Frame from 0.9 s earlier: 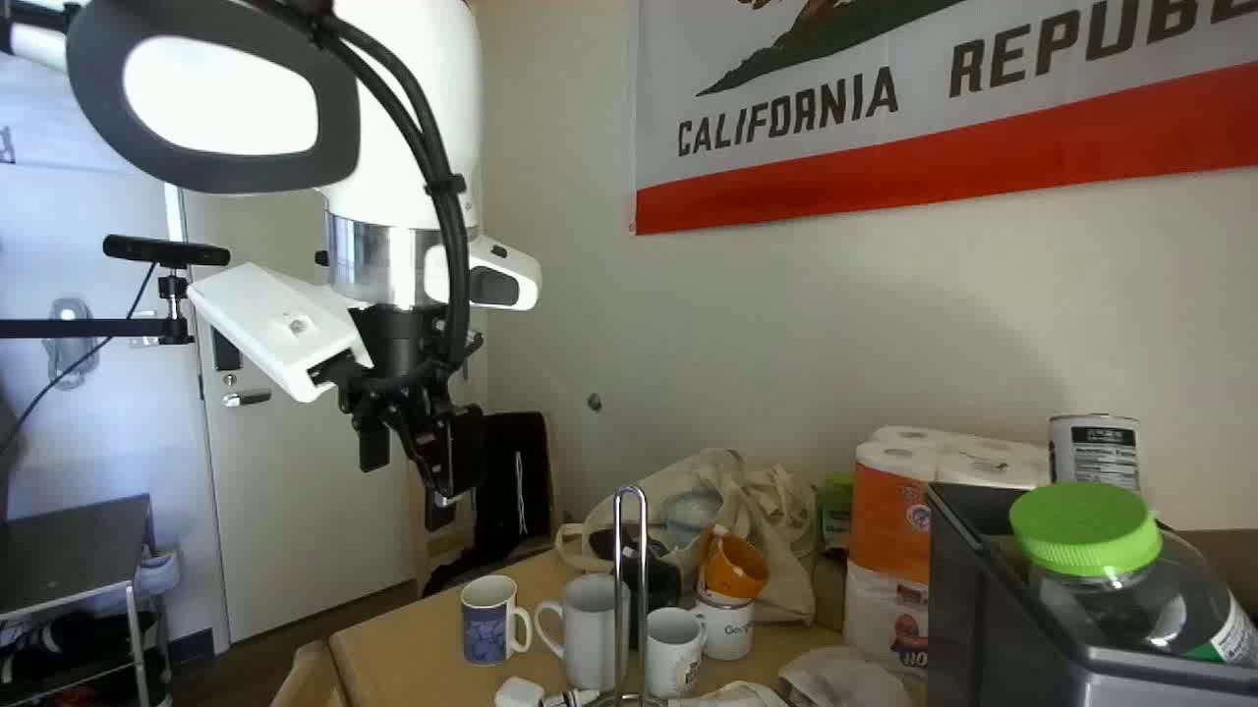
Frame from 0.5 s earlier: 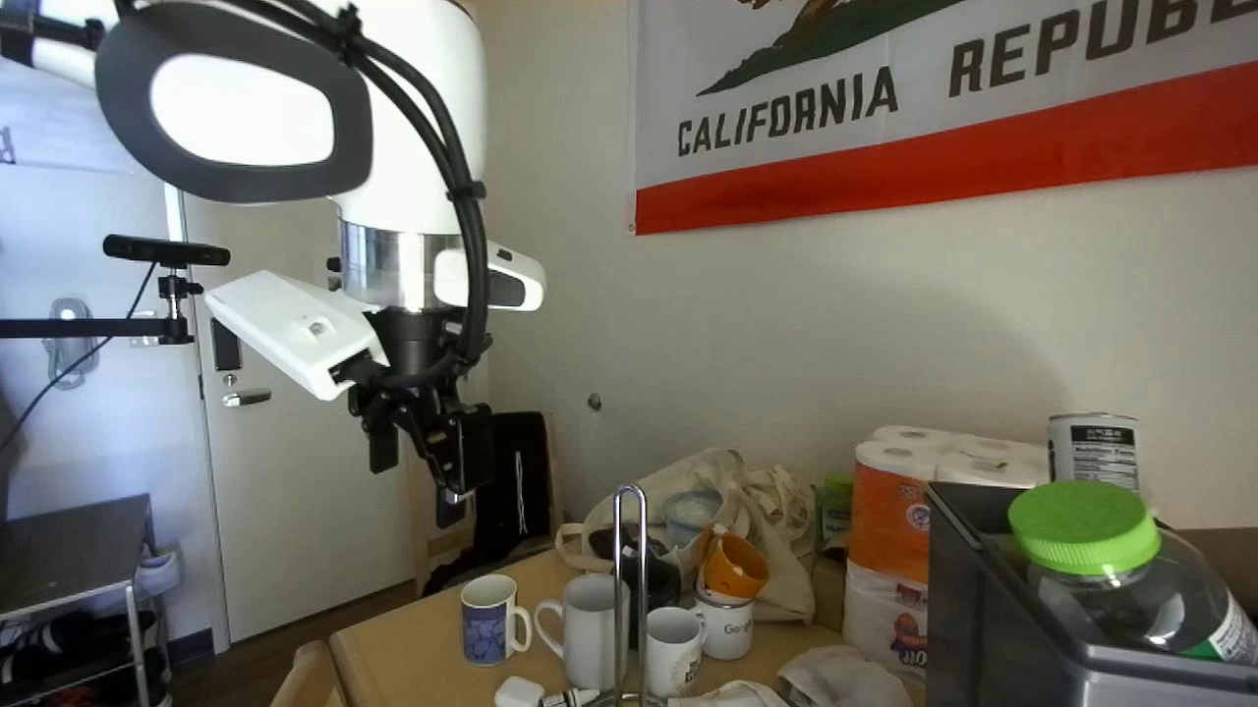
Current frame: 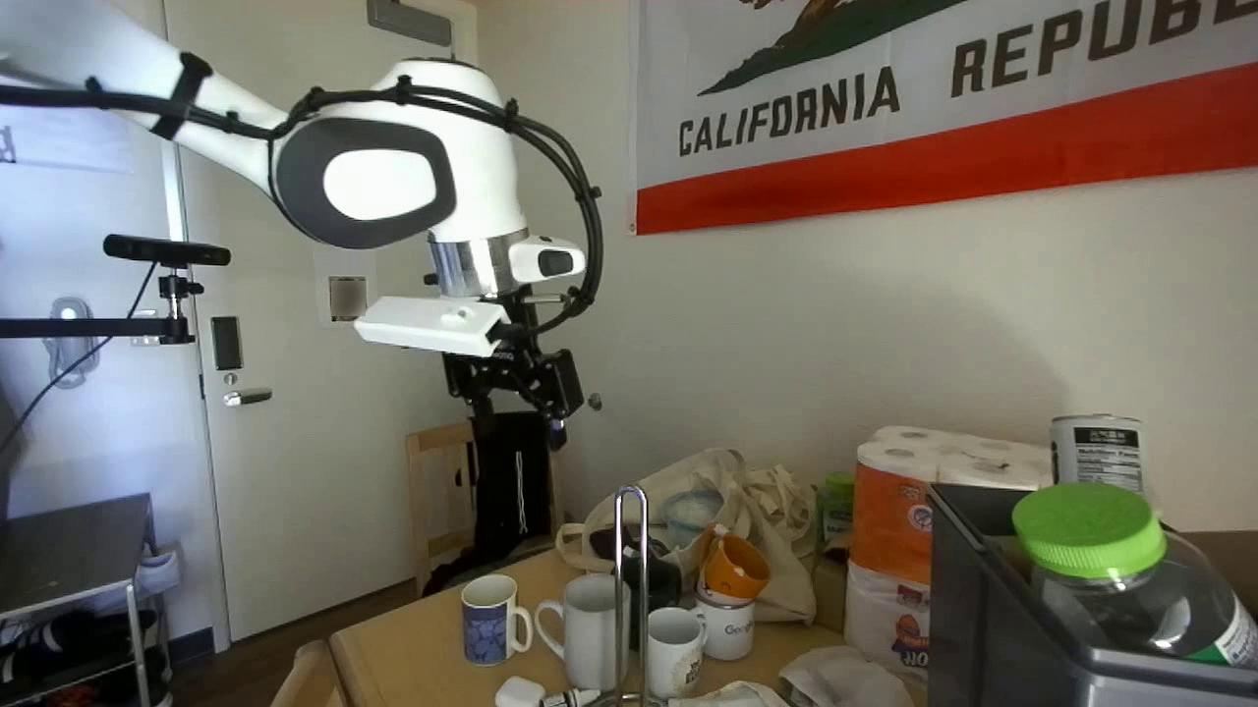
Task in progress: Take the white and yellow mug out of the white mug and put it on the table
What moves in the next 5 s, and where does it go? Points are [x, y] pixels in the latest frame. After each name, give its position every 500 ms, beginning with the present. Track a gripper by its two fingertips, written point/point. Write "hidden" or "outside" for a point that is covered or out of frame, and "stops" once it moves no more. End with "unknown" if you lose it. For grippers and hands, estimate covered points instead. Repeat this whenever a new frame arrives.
white and yellow mug: [731, 570] [731, 570] [731, 570] [731, 570] [731, 570] [731, 570] [731, 570] [731, 570] [729, 574] [732, 566] [746, 531]
gripper: [556, 447]/[490, 433] [637, 385]/[578, 393] [649, 388]/[592, 398] [653, 409]/[595, 416] [692, 466]/[634, 468] [726, 496]/[669, 500] [741, 527]/[683, 530] [730, 557]/[675, 555] [709, 570]/[688, 569] [705, 566]/[699, 566] [721, 525]/[716, 524]

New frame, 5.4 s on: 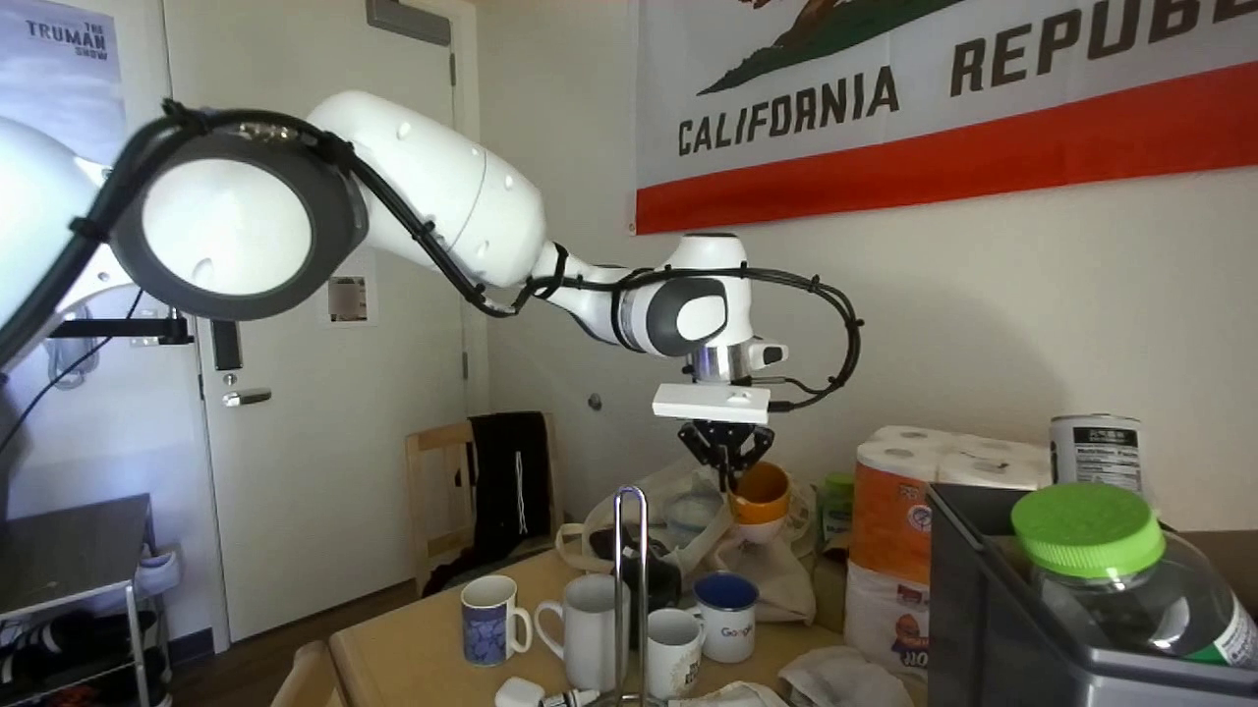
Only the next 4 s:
white and yellow mug: [757, 503] [808, 513] [804, 611] hidden hidden hidden hidden hidden hidden
gripper: [734, 490]/[728, 489] [782, 491]/[776, 490] [774, 580]/[767, 577] [730, 654]/[724, 650] outside outside outside outside/[632, 696] [744, 643]/[671, 611]

